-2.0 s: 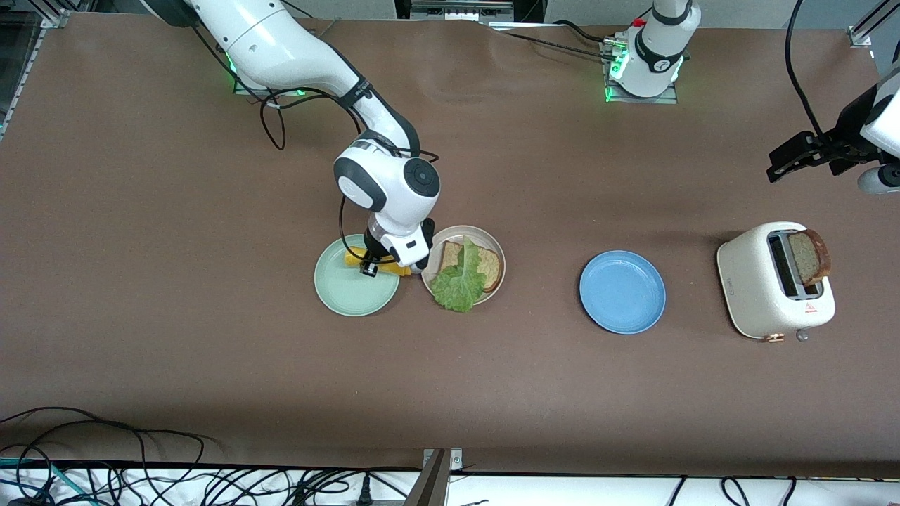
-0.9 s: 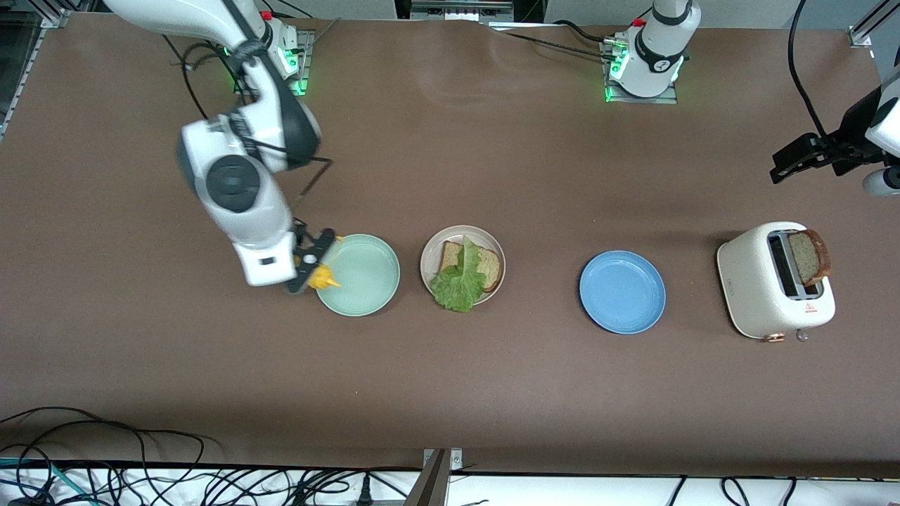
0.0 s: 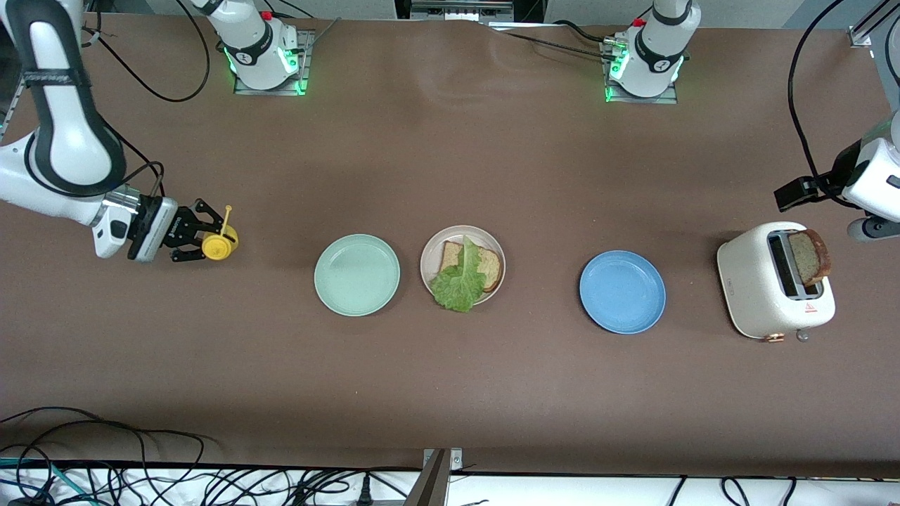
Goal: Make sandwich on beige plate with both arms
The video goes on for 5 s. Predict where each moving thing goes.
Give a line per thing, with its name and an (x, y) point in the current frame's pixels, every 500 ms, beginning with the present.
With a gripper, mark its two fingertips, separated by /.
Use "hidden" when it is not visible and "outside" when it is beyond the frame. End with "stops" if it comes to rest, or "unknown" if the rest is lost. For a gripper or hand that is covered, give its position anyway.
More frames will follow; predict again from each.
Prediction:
yellow mustard bottle: (221, 243) (228, 232) (238, 223) stops
bread slice with brown crust: (804, 259) (804, 259) (804, 259) (804, 259) (804, 259) (803, 259) (806, 257) (813, 253) (814, 249) (808, 250) (762, 251)
robot's left gripper: (781, 205)/(840, 194) (803, 227)/(858, 213) (820, 265)/(872, 254) (817, 277)/(865, 266) (806, 277)/(852, 266) (793, 270)/(835, 259) (797, 255)/(815, 251) (819, 239)/(823, 237) (824, 232)/(829, 231) (816, 233)/(820, 232) (791, 232)/(796, 231)
robot's right gripper: (231, 248)/(234, 241) (238, 241)/(240, 233) (254, 234)/(257, 227) (257, 235)/(260, 228) (256, 238)/(262, 225) (241, 247)/(256, 214) (221, 239)/(236, 207) (169, 234)/(183, 200) (92, 225)/(120, 197) (55, 204)/(102, 195) (55, 186)/(107, 194)

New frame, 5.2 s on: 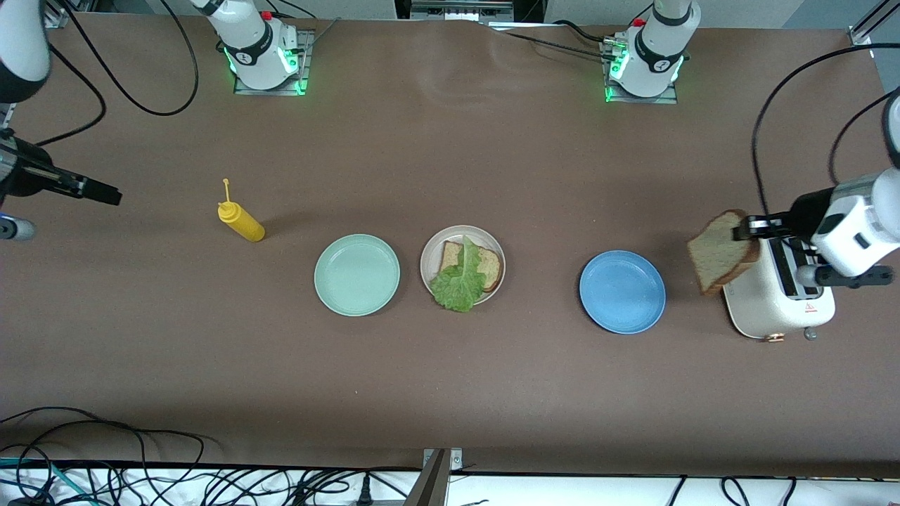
bread slice with brown crust: (723, 252) (624, 253) (525, 254) (463, 257) (455, 262) (456, 263) (464, 265) stops
robot's left gripper: (735, 233)/(739, 233) (640, 242)/(643, 242) (529, 238)/(531, 238) (471, 246)/(473, 245) (466, 252)/(468, 251) (465, 254)/(467, 254) (481, 272)/(493, 267) (502, 290)/(521, 280) (583, 310)/(608, 308) (680, 287)/(718, 292) (745, 183)/(804, 193)
robot's right gripper: (64, 186)/(116, 199) (80, 201)/(128, 218) (74, 194)/(122, 211) stops

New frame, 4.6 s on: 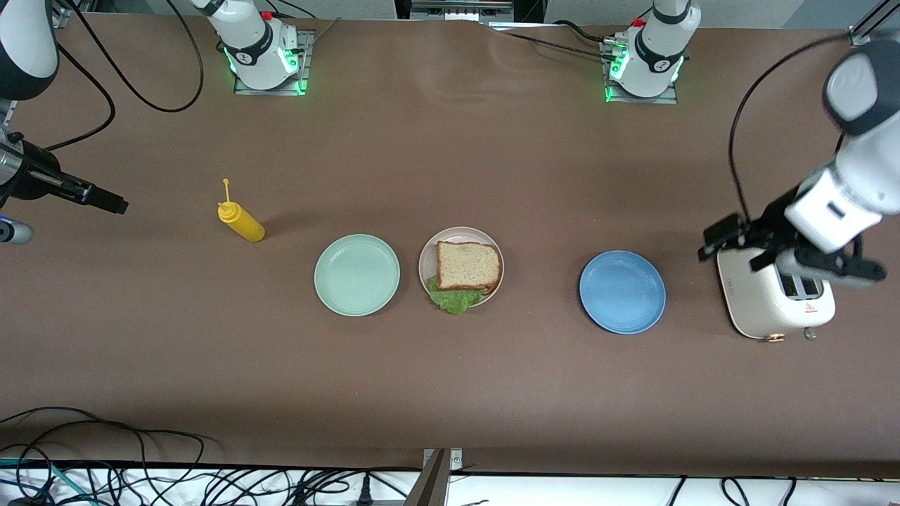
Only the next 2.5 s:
robot's left gripper: (700, 257)/(748, 267) (755, 158)/(815, 166) (772, 138)/(832, 142) (768, 144)/(828, 148) stops

